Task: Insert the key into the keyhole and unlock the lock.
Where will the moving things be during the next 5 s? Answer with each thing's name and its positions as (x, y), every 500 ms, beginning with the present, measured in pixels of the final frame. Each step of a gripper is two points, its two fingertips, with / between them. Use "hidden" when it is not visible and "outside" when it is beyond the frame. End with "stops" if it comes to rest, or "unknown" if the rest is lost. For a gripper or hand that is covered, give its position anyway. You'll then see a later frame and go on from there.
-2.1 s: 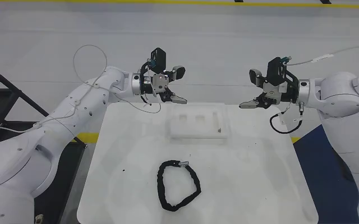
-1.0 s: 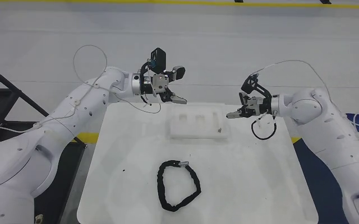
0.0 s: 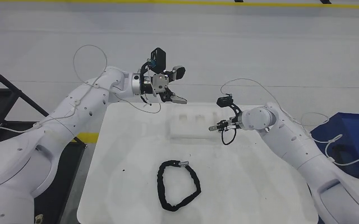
small silver key: (219, 131) (219, 131) hidden hidden (219, 131) (219, 131) (219, 131) (219, 126) (217, 131) (231, 123) (233, 120)
robot's right gripper: (208, 129)/(229, 124) (208, 129)/(229, 124) (202, 134)/(225, 128) (205, 135)/(222, 131) (212, 131)/(221, 130) (216, 131)/(220, 131) (219, 129)/(219, 129) (219, 125)/(219, 125) (217, 130)/(217, 130) (232, 123)/(232, 123) (234, 120)/(234, 120)

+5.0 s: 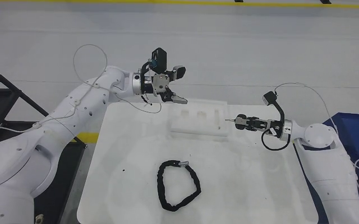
small silver key: (233, 120) (233, 120) (233, 120) (233, 120) (233, 120) (233, 120) (233, 120) (232, 123) (227, 131) (228, 133) (230, 133)
black sleeved chain lock: (178, 185) (178, 185) (178, 185) (178, 185) (178, 185) (178, 185) (178, 185) (180, 182) (182, 173) (188, 165) (193, 158)
robot's left gripper: (185, 69)/(187, 103) (186, 108)/(183, 142) (182, 133)/(175, 163) (181, 136)/(175, 166) (181, 139)/(179, 170) (183, 147)/(179, 178) (184, 153)/(181, 176) (187, 161)/(187, 162) (193, 151)/(192, 152) (201, 145)/(201, 146) (204, 145)/(204, 146)
robot's right gripper: (234, 120)/(234, 120) (234, 120)/(234, 120) (234, 120)/(234, 120) (234, 120)/(234, 120) (234, 120)/(234, 120) (234, 120)/(234, 120) (234, 120)/(234, 120) (234, 120)/(234, 120) (228, 127)/(228, 127) (229, 136)/(229, 136) (234, 134)/(234, 134)

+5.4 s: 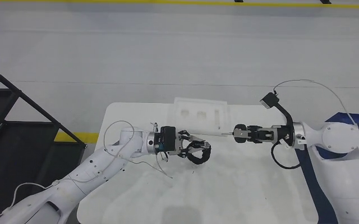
small silver key: (231, 134) (226, 142) (225, 144) (225, 140) (225, 137) (224, 138) (223, 139) (223, 139) (219, 138) (218, 131) (218, 131)
black sleeved chain lock: (198, 152) (202, 148) (204, 146) (203, 147) (203, 148) (203, 146) (204, 148) (203, 149) (200, 153) stops
robot's left gripper: (206, 143)/(206, 144) (211, 136)/(211, 138) (215, 138)/(215, 139) (213, 135)/(213, 136) (213, 134)/(213, 135) (214, 134)/(214, 136) (215, 136)/(215, 138) (215, 138)/(215, 139) (209, 141)/(209, 142) (208, 134)/(208, 135) (210, 136)/(210, 137)
robot's right gripper: (232, 134)/(232, 134) (224, 146)/(224, 145) (222, 142)/(222, 142) (224, 137)/(224, 137) (224, 138)/(224, 138) (223, 138)/(223, 138) (221, 138)/(221, 138) (215, 145)/(230, 126) (225, 159)/(235, 122) (225, 158)/(233, 121) (221, 167)/(225, 124)

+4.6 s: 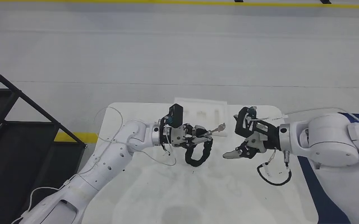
small silver key: (218, 129) (218, 131) (218, 133) (218, 136) (219, 139) (220, 142) (221, 143) (222, 142) (221, 137) (222, 140) (218, 140)
black sleeved chain lock: (199, 150) (199, 151) (199, 152) (200, 153) (201, 154) (202, 155) (202, 157) (202, 156) (202, 153) (203, 156) (200, 157)
robot's left gripper: (208, 134)/(208, 135) (211, 135)/(211, 136) (211, 133)/(211, 134) (212, 139)/(212, 140) (213, 141)/(213, 142) (215, 144)/(215, 145) (216, 147)/(216, 148) (214, 144)/(214, 146) (212, 138)/(212, 140) (216, 142)/(216, 143) (214, 139)/(214, 140)
robot's right gripper: (224, 159)/(233, 121) (220, 169)/(223, 126) (218, 178)/(218, 133) (227, 164)/(226, 121) (221, 146)/(221, 136) (218, 142)/(218, 142) (221, 143)/(221, 142) (222, 151)/(225, 135) (230, 163)/(234, 131) (217, 155)/(221, 132) (212, 148)/(212, 147)

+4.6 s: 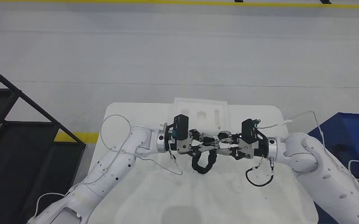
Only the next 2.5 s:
small silver key: (223, 140) (217, 140) (211, 140) (206, 159) (205, 179) (206, 180)
black sleeved chain lock: (204, 156) (200, 157) (196, 157) (194, 165) (193, 171) (193, 171)
robot's left gripper: (216, 142)/(216, 143) (213, 137)/(213, 138) (202, 141)/(202, 142) (197, 161)/(197, 162) (197, 141)/(197, 170) (187, 92)/(190, 128)
robot's right gripper: (215, 153)/(218, 136) (213, 148)/(213, 147) (218, 156)/(218, 155) (224, 167)/(226, 136) (229, 163)/(229, 128) (232, 135)/(233, 104)

